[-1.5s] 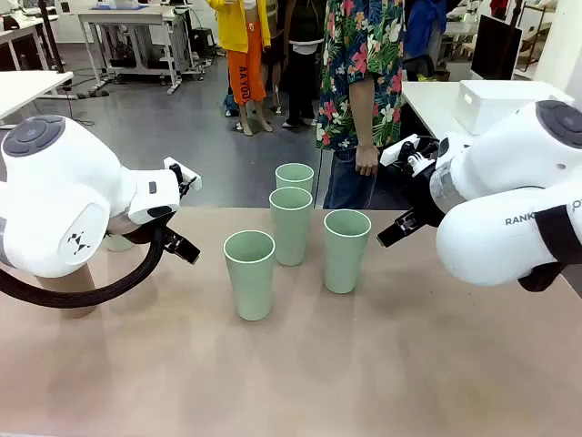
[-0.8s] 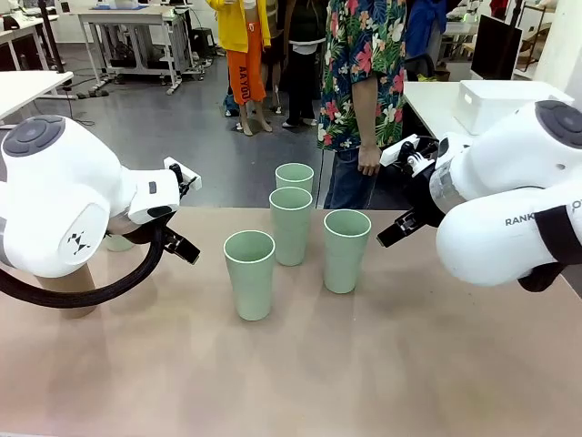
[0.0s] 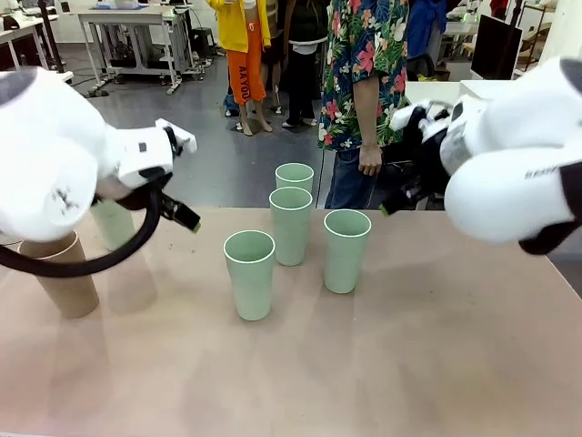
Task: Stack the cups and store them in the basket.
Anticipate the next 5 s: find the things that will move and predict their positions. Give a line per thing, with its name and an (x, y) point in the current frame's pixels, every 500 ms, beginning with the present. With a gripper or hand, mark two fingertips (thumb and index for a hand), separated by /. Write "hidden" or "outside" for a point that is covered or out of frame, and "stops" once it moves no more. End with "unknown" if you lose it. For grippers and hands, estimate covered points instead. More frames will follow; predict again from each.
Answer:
hand on the left: (379, 172)/(376, 175) (379, 172)/(376, 174) (379, 172)/(376, 174) (379, 172)/(376, 174) (379, 171)/(376, 174) (379, 171)/(376, 173) (370, 170)/(366, 172) (356, 167)/(351, 170) (320, 172)/(314, 176) (282, 184)/(277, 189) (248, 196)/(244, 200)
robot's left gripper: (197, 234)/(164, 215) (153, 187)/(130, 168) (48, 180)/(48, 161) outside outside outside stops
robot's right gripper: (414, 198)/(381, 215) (460, 145)/(432, 160) (532, 153)/(520, 170) (558, 162)/(553, 179) (562, 164)/(558, 181) (561, 169)/(557, 185) stops

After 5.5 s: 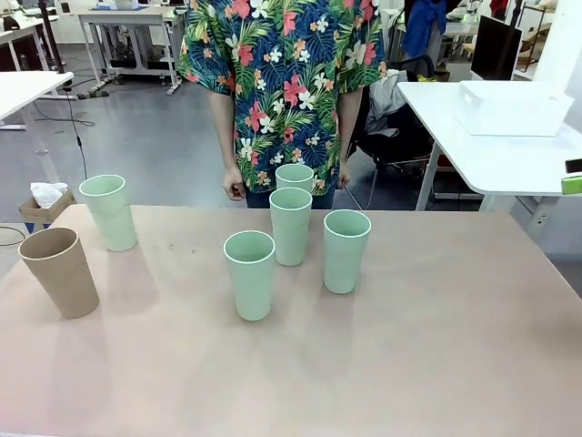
hand on the left: (244, 195)/(240, 199) (242, 197)/(238, 201) (243, 205)/(238, 209) (249, 198)/(246, 202) (253, 194)/(249, 198) (253, 194)/(249, 198) (253, 194)/(250, 198) (256, 194)/(251, 198) stops
hand on the right: (340, 185)/(343, 188) (342, 185)/(345, 188) (341, 187)/(344, 189) (344, 188)/(347, 191) (346, 187)/(349, 189) (346, 187)/(349, 190) (346, 188)/(350, 190) (348, 188)/(352, 190) stops
robot's left gripper: outside outside outside outside outside outside outside outside/(8, 244) outside/(8, 242) outside/(30, 253) (3, 284)/(37, 254)
robot's right gripper: (563, 169)/(559, 186) (563, 169)/(559, 186) (563, 169)/(560, 186) (564, 170)/(560, 186) (516, 173)/(517, 188) (445, 200)/(458, 216) (413, 229)/(426, 248) (402, 242)/(412, 265) (403, 245)/(414, 268) (382, 241)/(390, 263) (360, 239)/(365, 262)

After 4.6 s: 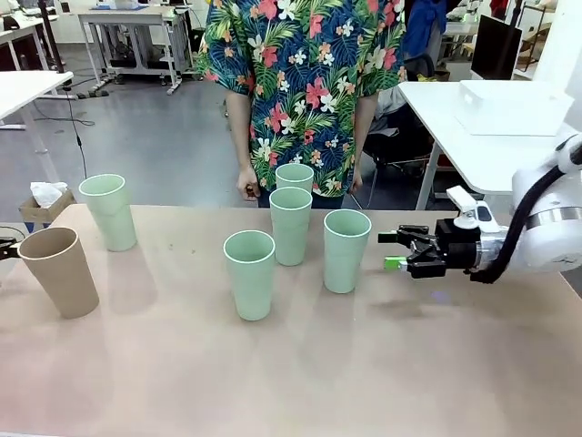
robot's left gripper: outside/(32, 254) (3, 284)/(37, 254) (8, 283)/(40, 253) (27, 283)/(55, 253) (33, 291)/(62, 261) (38, 294)/(68, 264) (42, 295)/(72, 265) (46, 295)/(75, 265) (51, 293)/(78, 263) (64, 292)/(90, 262) (69, 292)/(93, 262)
robot's right gripper: (376, 240)/(382, 262) (357, 240)/(363, 263) (354, 244)/(359, 268) (353, 245)/(358, 269) (351, 246)/(357, 270) (351, 245)/(356, 268) (348, 246)/(352, 269) (344, 247)/(349, 270) (342, 246)/(345, 268) (333, 249)/(336, 270) (324, 249)/(326, 271)

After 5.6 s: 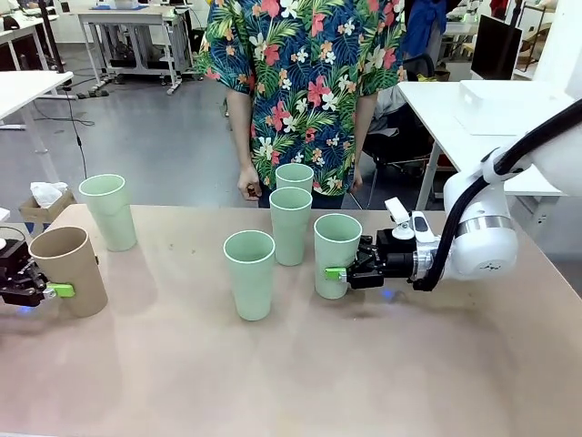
brown cup: (70, 270) (72, 270) (73, 269) (73, 268) (73, 267) (91, 245) (108, 223) (125, 207) (138, 213) (141, 215) (142, 216)
green cup: (336, 255) (334, 255) (333, 255) (332, 255) (331, 255) (362, 233) (393, 211) (424, 196) (450, 207) stops
robot's left gripper: (74, 292)/(97, 262) (77, 292)/(99, 262) (86, 285)/(100, 265) (80, 287)/(98, 260) (81, 286)/(99, 261) (82, 276)/(99, 251) (107, 244)/(124, 216) (140, 232)/(157, 201) (151, 237)/(167, 209) (156, 239)/(171, 211) (156, 240)/(171, 212)
robot's right gripper: (320, 251)/(322, 273) (319, 252)/(321, 274) (314, 255)/(315, 270) (313, 254)/(315, 273) (314, 253)/(316, 272) (318, 242)/(319, 261) (358, 196)/(358, 216) (400, 195)/(401, 217) (424, 204)/(426, 225) (427, 205)/(429, 225) (428, 208)/(429, 227)

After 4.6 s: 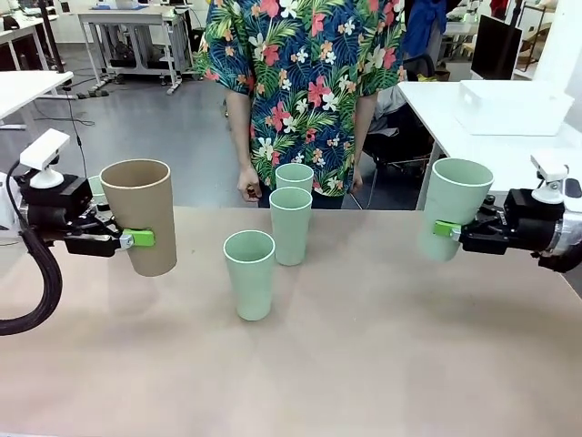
green cup: (290, 226) (290, 226) (290, 226) (290, 226) (290, 226) (264, 159) (237, 93) (189, 79) (138, 103) (135, 169) (135, 184)
green cup: (294, 199) (294, 199) (294, 199) (294, 199) (294, 199) (359, 137) (425, 74) (462, 76) (476, 120) (464, 169) (462, 181)
hand on the left: (260, 196)/(256, 200) (260, 196)/(256, 200) (260, 196)/(255, 201) (259, 189)/(250, 196) (276, 149)/(236, 170) (266, 109)/(221, 113) (257, 69)/(206, 56) (222, 62)/(155, 43) (180, 82)/(96, 66) (173, 146)/(94, 132) (186, 125)/(140, 101)
hand on the right: (352, 189)/(355, 192) (352, 189)/(355, 192) (352, 191)/(356, 194) (342, 186)/(351, 191) (283, 159)/(321, 170) (340, 100)/(389, 110) (398, 40)/(457, 49) (431, 42)/(500, 54) (444, 86)/(520, 100) (432, 139)/(507, 154) (421, 101)/(486, 100)

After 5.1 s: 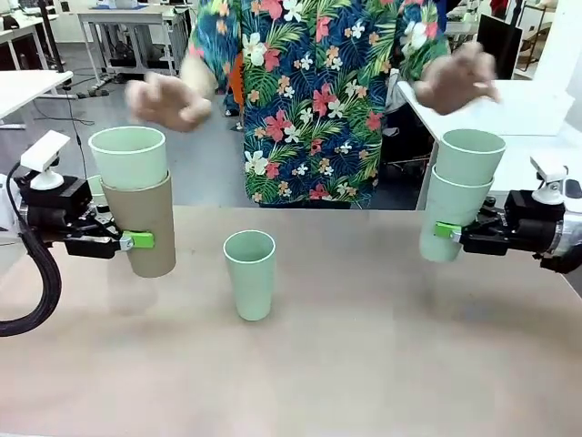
green cup: (251, 274) (251, 274) (251, 274) (255, 259) (315, 158) (435, 51) (488, 90) (471, 144) (472, 151) stops
green cup: (110, 212) (110, 212) (110, 212) (111, 209) (110, 135) (110, 34) (116, 66) (123, 127) (127, 149) stops
hand on the left: (189, 117)/(151, 89) (255, 182)/(246, 188) (174, 181)/(142, 182) (127, 178)/(84, 180) (133, 108)/(84, 109) (144, 6)/(71, 0) (157, 31)/(68, 24) (164, 95)/(69, 87) (175, 112)/(69, 116) (185, 112)/(156, 115) (233, 171)/(225, 172)
hand on the right: (418, 89)/(482, 84) (325, 196)/(328, 200) (269, 213)/(277, 227) (243, 211)/(256, 233) (307, 115)/(339, 134) (417, 7)/(482, 14) (456, 41)/(539, 50) (441, 102)/(520, 111) (437, 107)/(525, 123) (423, 153)/(447, 160) (373, 193)/(379, 198)

